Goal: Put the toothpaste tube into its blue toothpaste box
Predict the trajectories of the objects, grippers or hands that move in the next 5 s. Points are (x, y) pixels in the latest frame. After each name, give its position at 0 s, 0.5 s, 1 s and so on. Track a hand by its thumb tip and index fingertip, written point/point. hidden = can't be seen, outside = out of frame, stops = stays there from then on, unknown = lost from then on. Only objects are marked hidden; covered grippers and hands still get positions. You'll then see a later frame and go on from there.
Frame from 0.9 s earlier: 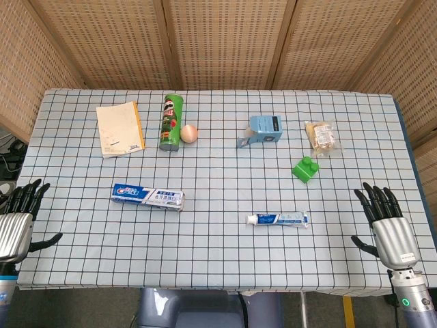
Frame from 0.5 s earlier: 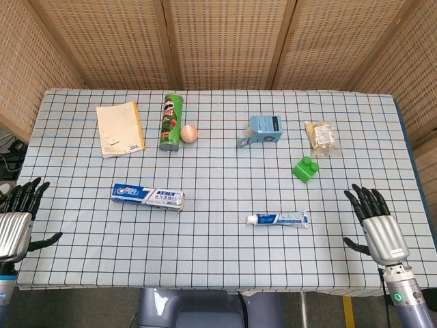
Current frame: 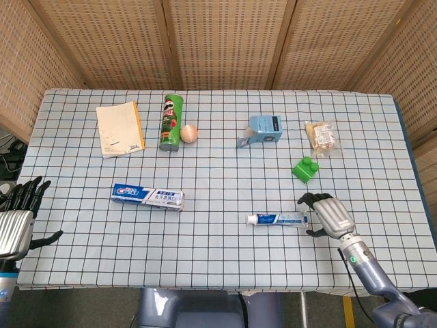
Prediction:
blue and white toothpaste box: (147, 197) (147, 197) (147, 197) (147, 197) (147, 197) (147, 197) (148, 197) (153, 193) (171, 190) (190, 196) (197, 191)
toothpaste tube with white cap: (277, 219) (277, 219) (278, 219) (279, 217) (282, 210) (284, 212) (286, 213) (288, 205) (290, 187) (281, 169) (270, 176)
left robot hand: (62, 232)/(51, 182) (63, 232)/(51, 182) (64, 232)/(53, 182) (67, 231)/(58, 181) (94, 220)/(97, 173) (128, 212)/(140, 175) (140, 208)/(148, 182) (148, 205)/(150, 182) (165, 205)/(166, 177) (186, 208)/(186, 184) (193, 204)/(194, 179)
right robot hand: (307, 232)/(298, 202) (292, 233)/(285, 209) (291, 227)/(287, 212) (293, 227)/(290, 213) (297, 221)/(295, 208) (300, 223)/(298, 210) (302, 223)/(300, 210) (306, 216)/(303, 202) (313, 198)/(307, 183) (309, 180)/(299, 164) (299, 186)/(286, 169)

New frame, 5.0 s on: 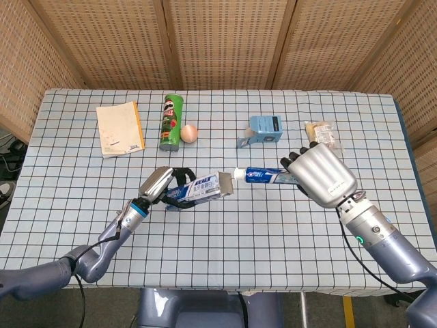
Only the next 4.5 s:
blue and white toothpaste box: (197, 191) (205, 191) (218, 195) (230, 201) (231, 195) (212, 182) (184, 191) (167, 199) (171, 207) (171, 207)
toothpaste tube with white cap: (270, 176) (265, 183) (247, 190) hidden hidden hidden hidden hidden hidden hidden
left robot hand: (193, 204)/(194, 179) (201, 204)/(201, 179) (214, 208)/(215, 184) (226, 212)/(226, 185) (227, 208)/(225, 181) (206, 197)/(201, 170) (178, 203)/(176, 180) (165, 209)/(164, 188) (164, 214)/(167, 186) (149, 208)/(151, 160)
right robot hand: (299, 186)/(286, 169) (292, 191)/(279, 174) (273, 197)/(261, 182) (245, 201)/(228, 175) (256, 186)/(227, 141) (335, 161)/(311, 105) (348, 191)/(337, 140) (347, 209)/(338, 162) (347, 213)/(340, 167) (347, 215)/(343, 169)

